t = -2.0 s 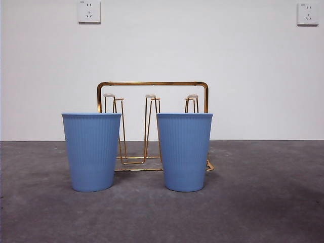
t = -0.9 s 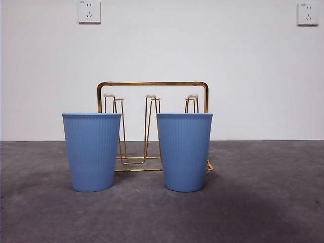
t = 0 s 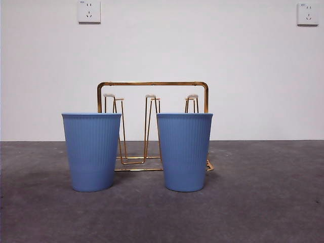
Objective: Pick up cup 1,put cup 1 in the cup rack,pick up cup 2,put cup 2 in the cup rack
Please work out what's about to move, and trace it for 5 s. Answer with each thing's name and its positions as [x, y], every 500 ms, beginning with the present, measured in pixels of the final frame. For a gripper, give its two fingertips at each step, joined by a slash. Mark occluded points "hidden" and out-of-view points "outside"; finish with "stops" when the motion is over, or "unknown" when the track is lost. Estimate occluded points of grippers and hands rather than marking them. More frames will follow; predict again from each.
right gripper: outside outside [239, 32]/[268, 60] [189, 105]/[219, 117] [197, 136]/[211, 142] outside outside outside outside outside outside

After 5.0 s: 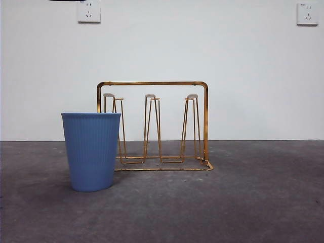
blue ribbed cup: hidden hidden [209, 2] [195, 10] [198, 43] [198, 66] [194, 78] [193, 85] [193, 104] [193, 121] [194, 124]
left gripper: outside outside outside outside [180, 39]/[212, 34] [182, 61]/[213, 58] [179, 72]/[210, 70] [178, 78]/[209, 78] [179, 97]/[209, 98] [179, 114]/[209, 115] [179, 117]/[209, 118]

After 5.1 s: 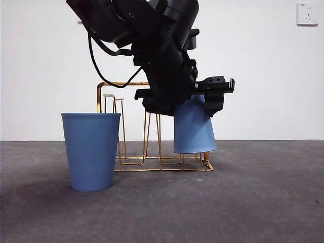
blue ribbed cup: [92, 150] [92, 150] [92, 150] [92, 150] [92, 150] [92, 150] [94, 149] [115, 80] hidden hidden hidden
left gripper: [179, 117]/[209, 118] [177, 135]/[214, 134] [192, 140]/[239, 131] [234, 90]/[293, 56] outside outside outside outside outside outside outside
right gripper: outside outside outside outside outside [115, 61]/[157, 76] [107, 121]/[131, 129] [137, 73]/[142, 76] outside outside outside

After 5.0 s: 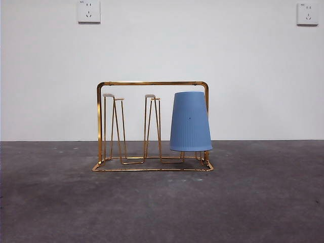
blue ribbed cup: hidden hidden hidden hidden hidden [99, 17] [107, 43] [109, 67] [109, 89] [111, 113] [110, 122]
left gripper: outside outside outside outside outside outside [92, 37]/[129, 35] [95, 61]/[131, 61] [95, 83]/[130, 84] [98, 109]/[132, 109] [95, 119]/[130, 120]

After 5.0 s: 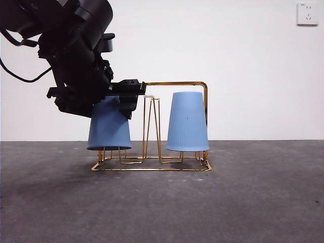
left gripper: [96, 118]/[130, 119] [82, 148]/[126, 150] [73, 148]/[122, 130] [76, 98]/[125, 51] outside outside outside outside outside outside outside

